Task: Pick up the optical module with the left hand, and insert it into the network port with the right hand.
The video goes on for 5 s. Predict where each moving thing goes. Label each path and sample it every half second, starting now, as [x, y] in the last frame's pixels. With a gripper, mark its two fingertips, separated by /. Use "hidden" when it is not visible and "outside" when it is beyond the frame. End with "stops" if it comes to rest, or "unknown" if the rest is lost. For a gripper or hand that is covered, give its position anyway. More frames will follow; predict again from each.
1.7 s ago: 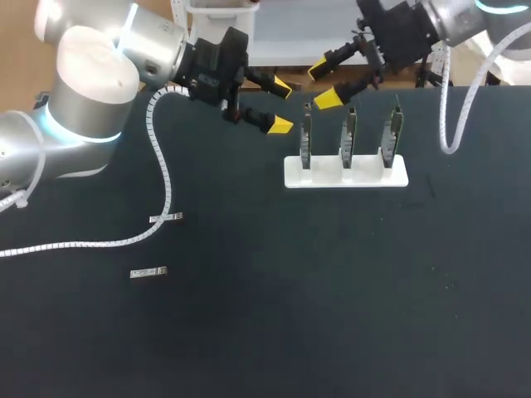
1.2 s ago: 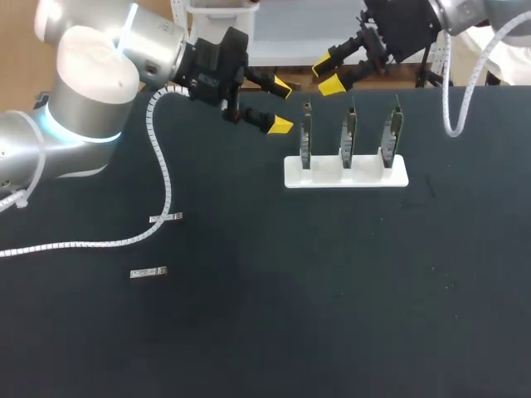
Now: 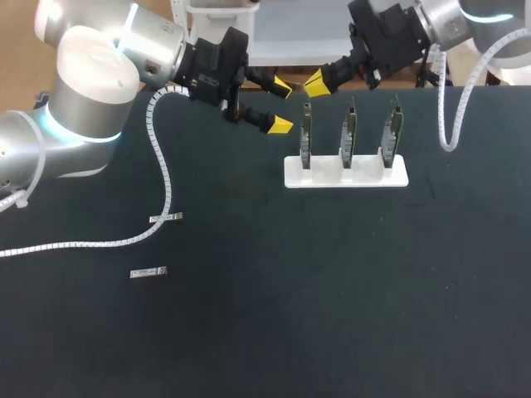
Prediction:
robot's right gripper: [308, 90]/[308, 89] [304, 95]/[304, 94] [303, 97]/[303, 97] [304, 100]/[304, 100] [305, 101]/[305, 101] [303, 98]/[303, 98] [331, 83]/[331, 82] [364, 85]/[364, 85] [377, 96]/[376, 96] [375, 100]/[375, 99] [372, 100]/[372, 99]

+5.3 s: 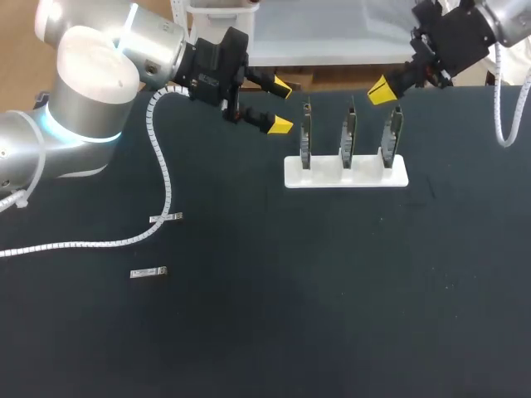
robot's left gripper: [288, 94]/[289, 126] [288, 94]/[289, 126] [273, 56]/[274, 94] [202, 76]/[205, 115] [152, 123]/[157, 164] [149, 127]/[155, 168] [143, 146]/[148, 188] [142, 180]/[148, 226] [144, 190]/[148, 231] [154, 195]/[156, 234] [149, 200]/[151, 238]
robot's right gripper: [371, 98]/[371, 98] [375, 107]/[367, 89] [377, 111]/[365, 85] stops

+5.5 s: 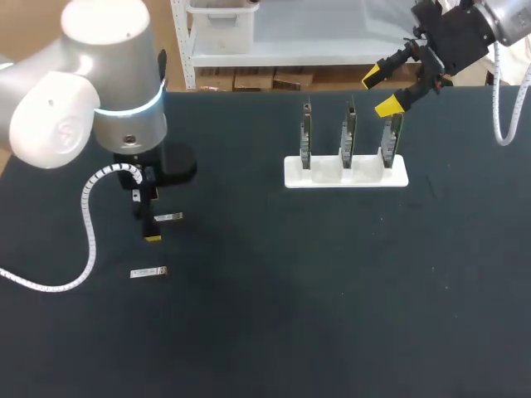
silver optical module: [166, 217] [166, 217] [166, 217] [166, 217] [166, 217] [167, 212] [174, 190] [175, 174] [188, 161] [225, 120] [263, 77]
robot's left gripper: [151, 200]/[153, 237] [150, 204]/[152, 240] [153, 206]/[155, 242] [152, 207]/[154, 242] [150, 218]/[152, 231] [149, 221]/[150, 226] [162, 197]/[163, 202] [163, 183]/[164, 188] [163, 184]/[164, 189] [219, 129]/[220, 135] [261, 86]/[262, 92]

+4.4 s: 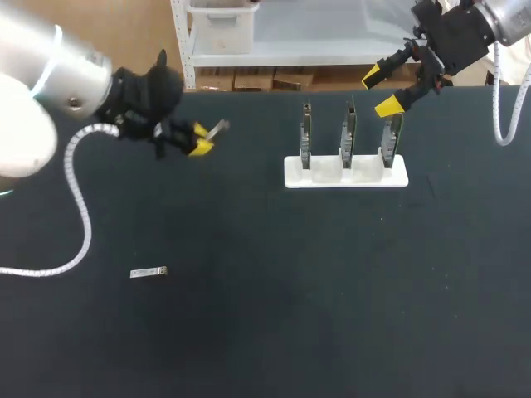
silver optical module: [216, 130] [263, 78] [265, 73] [291, 76] [314, 72] [330, 65] [344, 62] [352, 65] [356, 66] [357, 71] [358, 74]
robot's left gripper: [204, 145]/[205, 150] [257, 91]/[258, 96] [262, 85]/[263, 90] [281, 81]/[282, 86] [314, 85]/[315, 90] [331, 70]/[333, 75] [340, 71]/[341, 76] [356, 78]/[357, 83] [355, 79]/[356, 84] [358, 86]/[359, 90] [357, 90]/[358, 94]

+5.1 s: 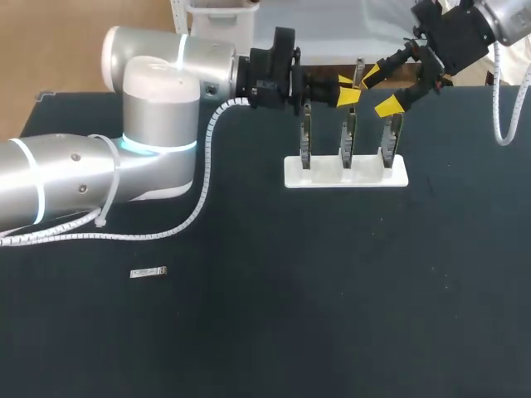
robot's right gripper: [377, 111]/[365, 85] [377, 111]/[365, 85] [377, 111]/[365, 85] [377, 111]/[365, 85] [377, 111]/[365, 85] [386, 96]/[377, 69] [397, 80]/[385, 52] [389, 86]/[379, 57] [373, 81]/[365, 51] [369, 80]/[359, 50] [363, 81]/[354, 51]

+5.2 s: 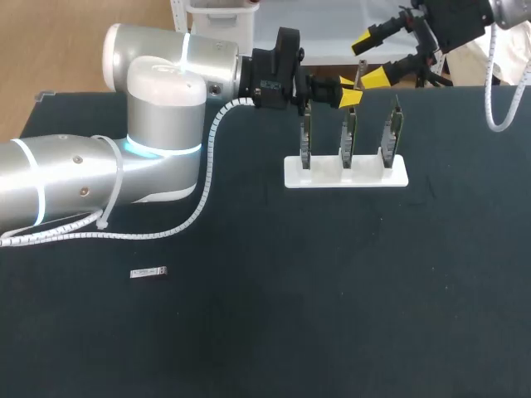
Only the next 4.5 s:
robot's left gripper: [358, 91]/[359, 95] [358, 91]/[359, 95] [358, 91]/[359, 95] [356, 84]/[361, 104] [353, 77]/[359, 110] [334, 79]/[341, 112] [335, 82]/[342, 115] [335, 86]/[341, 119] stops
robot's right gripper: [363, 81]/[353, 51] [361, 75]/[355, 57] [358, 68]/[357, 64] [358, 67]/[356, 62] [360, 68]/[359, 63] [361, 67]/[360, 62] [362, 67]/[361, 62] [363, 68]/[361, 63] [363, 68]/[361, 64] [363, 73]/[361, 68]

